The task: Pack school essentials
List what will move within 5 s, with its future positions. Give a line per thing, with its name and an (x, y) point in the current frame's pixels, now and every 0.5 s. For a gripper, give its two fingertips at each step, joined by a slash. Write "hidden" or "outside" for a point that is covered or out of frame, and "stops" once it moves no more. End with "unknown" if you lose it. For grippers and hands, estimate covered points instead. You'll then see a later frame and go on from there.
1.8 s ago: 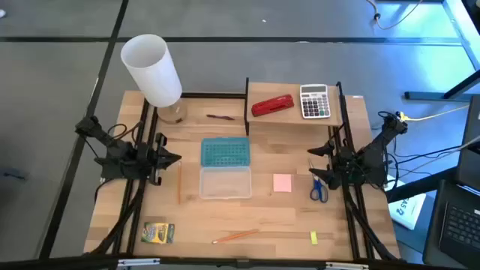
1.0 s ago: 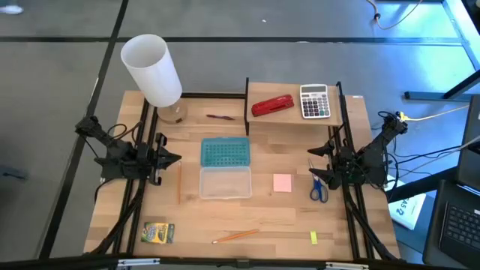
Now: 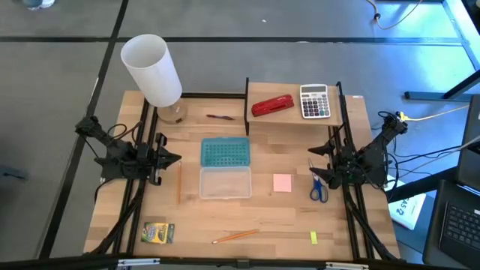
robot's left gripper: (181, 158)/(181, 158) (181, 158)/(181, 158) (181, 158)/(181, 158) (178, 154)/(178, 154) (180, 152)/(180, 152) (196, 163)/(196, 163) (202, 167)/(202, 167) (203, 171)/(203, 171) (205, 170)/(205, 170) stops
robot's right gripper: (310, 168)/(308, 150) (320, 154)/(322, 132) (316, 142)/(324, 121) (301, 143)/(312, 121) (296, 176)/(293, 153) (299, 182)/(297, 162) (296, 185)/(296, 165) (293, 183)/(297, 166) (290, 182)/(300, 171) (294, 195)/(310, 188) (292, 199)/(308, 191)

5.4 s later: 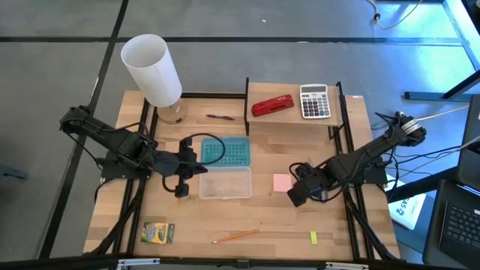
blue-handled scissors: (317, 185) (317, 185) (317, 185) (317, 185) (317, 185) (317, 185) (317, 186) (317, 187) (316, 188) (309, 190) (299, 187)
robot's right gripper: (295, 200)/(311, 191) (296, 203)/(314, 195) (298, 203)/(313, 197) (300, 201)/(312, 197) (304, 200)/(317, 196) (303, 201)/(315, 197) (305, 200)/(313, 198) (308, 199)/(311, 198) (307, 200)/(309, 199) (302, 204)/(303, 203) (295, 200)/(296, 199)

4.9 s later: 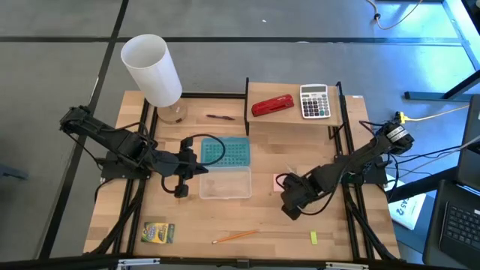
blue-handled scissors: (299, 187) hidden hidden hidden hidden hidden hidden (232, 180) stops
robot's left gripper: (208, 172)/(208, 172) (207, 167)/(207, 167) (204, 164)/(204, 164) (202, 165)/(202, 165) (194, 168)/(194, 168) (194, 168)/(194, 168) (194, 168)/(194, 168) (194, 168)/(194, 168) (194, 168)/(194, 168) (194, 168)/(194, 168) (191, 172)/(191, 172)
robot's right gripper: (297, 202)/(297, 201) (287, 191)/(288, 190) (272, 185)/(272, 183) (250, 182)/(250, 181) (245, 187)/(245, 186) (243, 189)/(242, 188) (242, 191)/(242, 189) (242, 192)/(241, 190) (242, 192)/(241, 189) (242, 194)/(241, 187) (236, 190)/(234, 184)

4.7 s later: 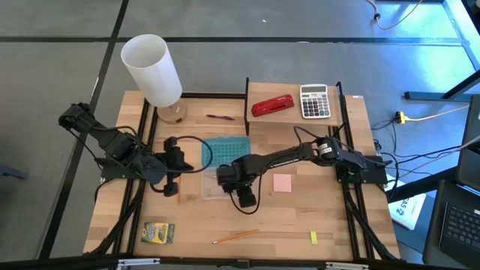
robot's left gripper: (193, 170)/(193, 170) (187, 178)/(187, 178) (172, 202)/(172, 202) (153, 227)/(153, 227) (154, 228)/(154, 228) (156, 227)/(156, 227) (158, 228)/(158, 228) (159, 220)/(158, 234) (161, 215)/(160, 238) (162, 219)/(160, 242) (161, 221)/(159, 243)
robot's right gripper: (241, 193)/(239, 187) (234, 188)/(233, 181) (242, 181)/(240, 173) (254, 178)/(253, 170) stops

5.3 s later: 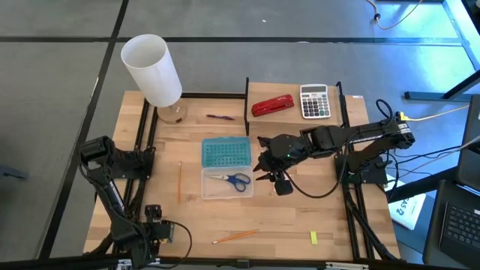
robot's left gripper: (161, 220)/(159, 242) (160, 222)/(158, 244) (152, 224)/(152, 245) (154, 226)/(154, 248) (156, 224)/(155, 245) (157, 224)/(155, 245) (157, 223)/(156, 244) (156, 224)/(155, 245) (157, 225)/(155, 243) stops

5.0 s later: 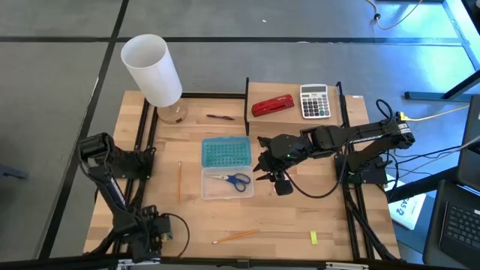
yellow crayon box: (157, 231) (166, 231) (177, 226) (190, 217) (206, 193) (215, 184) (218, 186) stops
robot's left gripper: (160, 225)/(162, 242) (168, 224)/(170, 241) (180, 219)/(181, 236) (191, 208)/(193, 225) (209, 183)/(209, 200) (222, 174)/(222, 190) (224, 173)/(223, 189) (224, 177)/(224, 192) stops
robot's right gripper: (256, 180)/(254, 172) (256, 177)/(254, 169) (276, 164)/(276, 156) (288, 180)/(284, 172) (288, 180)/(285, 172) (284, 173)/(281, 165) (280, 164)/(279, 156) stops

